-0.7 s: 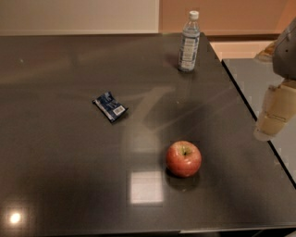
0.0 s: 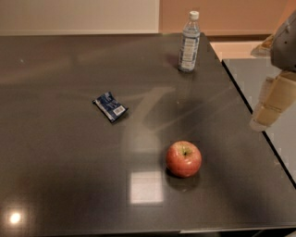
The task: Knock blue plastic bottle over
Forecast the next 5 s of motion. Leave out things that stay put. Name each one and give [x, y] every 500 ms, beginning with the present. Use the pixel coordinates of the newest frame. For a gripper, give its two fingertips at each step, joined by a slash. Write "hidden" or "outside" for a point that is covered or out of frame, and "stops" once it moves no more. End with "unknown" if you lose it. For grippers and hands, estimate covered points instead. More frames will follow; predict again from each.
robot gripper: [257, 126]/[254, 53] [245, 108]/[246, 43] [224, 95]/[235, 38] [198, 85]/[223, 36] [186, 72]/[212, 34] [182, 58]/[203, 32] [181, 50]/[199, 29] [178, 46]/[194, 28] [174, 44]/[191, 28] [172, 43]/[189, 27] [168, 42]/[187, 26]

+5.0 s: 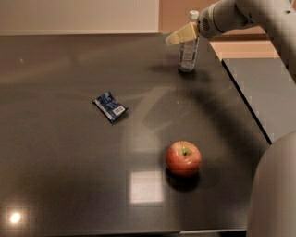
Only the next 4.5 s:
clear plastic bottle with blue label: [189, 44] [187, 45] [185, 45] [186, 43] [187, 40] [188, 41] [187, 51] [183, 59] [178, 59] [171, 59]
robot gripper: [168, 42]/[187, 26] [172, 41]/[185, 29] [176, 40]/[184, 31] [176, 38]/[184, 29] [177, 36]/[184, 28] [178, 38]/[183, 30] [175, 48]/[180, 39] [171, 56]/[176, 47] [166, 58]/[172, 49] [162, 60]/[168, 50]

